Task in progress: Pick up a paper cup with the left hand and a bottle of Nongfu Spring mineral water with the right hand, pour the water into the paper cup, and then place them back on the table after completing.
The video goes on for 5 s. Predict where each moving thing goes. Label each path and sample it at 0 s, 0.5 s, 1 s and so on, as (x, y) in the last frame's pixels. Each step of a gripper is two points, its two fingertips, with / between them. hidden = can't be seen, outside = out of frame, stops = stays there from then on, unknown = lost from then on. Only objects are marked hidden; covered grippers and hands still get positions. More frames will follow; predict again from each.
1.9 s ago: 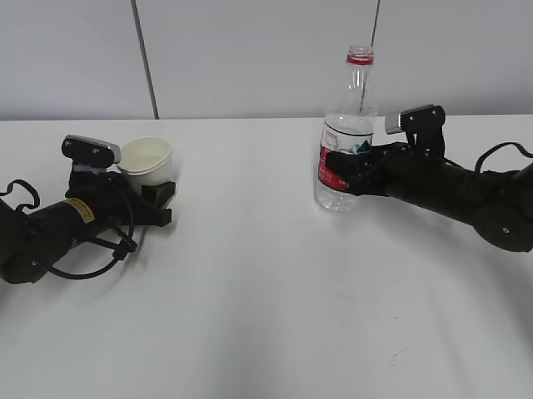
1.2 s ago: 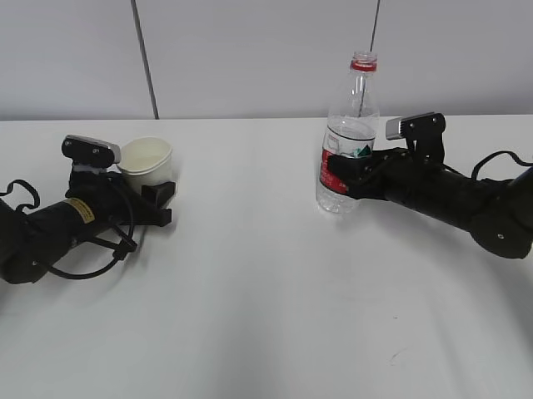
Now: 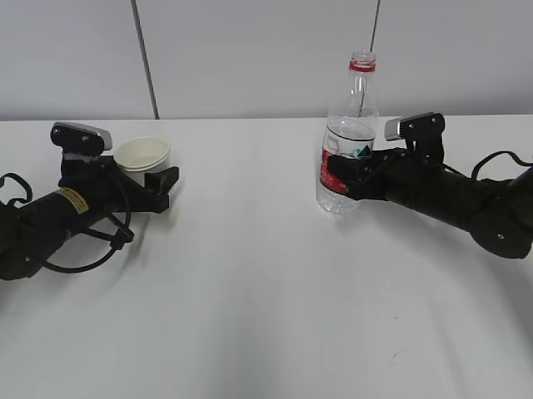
robot's left gripper: (143, 164)/(173, 172) (133, 162)/(164, 170) (132, 161)/(164, 169) (132, 161)/(164, 169) (132, 160)/(164, 168) (132, 158)/(164, 166) (132, 158)/(164, 166) (132, 158)/(164, 166) (134, 154)/(165, 162) (127, 142)/(160, 149) (119, 121)/(153, 128)
robot's right gripper: (332, 163)/(349, 157) (332, 163)/(349, 157) (334, 162)/(351, 156) (329, 166)/(352, 156) (328, 171)/(353, 160) (329, 171)/(359, 158) (333, 175)/(363, 161) (343, 192)/(372, 179) (358, 178)/(389, 165) (375, 159)/(409, 144) (388, 142)/(425, 126)

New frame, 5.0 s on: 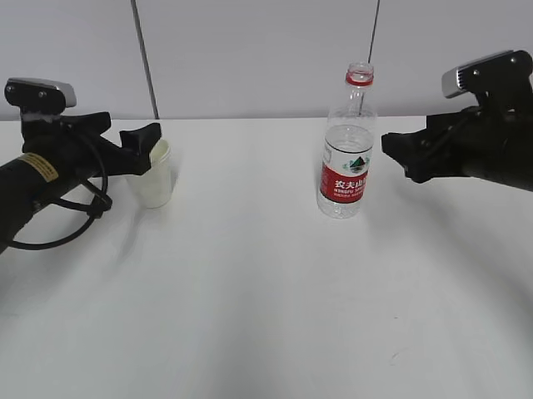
robot's left gripper: (119, 121)/(153, 128) (93, 92)/(131, 96) (67, 37)/(106, 39) (41, 3)/(80, 2) (31, 25)/(71, 25) (22, 46)/(62, 47) outside/(38, 82) outside/(27, 115) outside/(35, 115) outside/(16, 77) outside
robot's right gripper: (388, 142)/(425, 126) (403, 92)/(443, 78) outside outside outside outside (455, 49)/(508, 43) (454, 75)/(508, 71) (449, 75)/(503, 73) (468, 87)/(526, 87) outside

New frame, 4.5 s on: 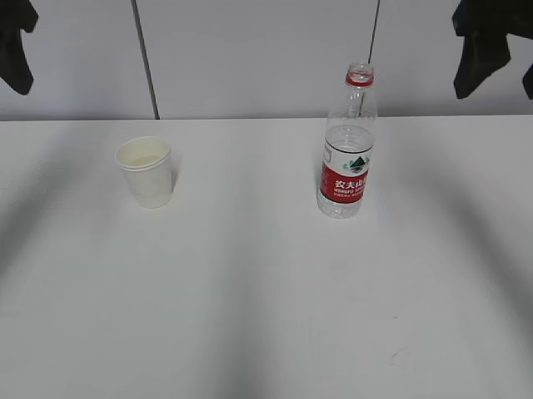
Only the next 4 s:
robot's left gripper: outside/(14, 74) outside outside outside stops
robot's right gripper: (470, 90)/(527, 90) outside outside outside outside stops

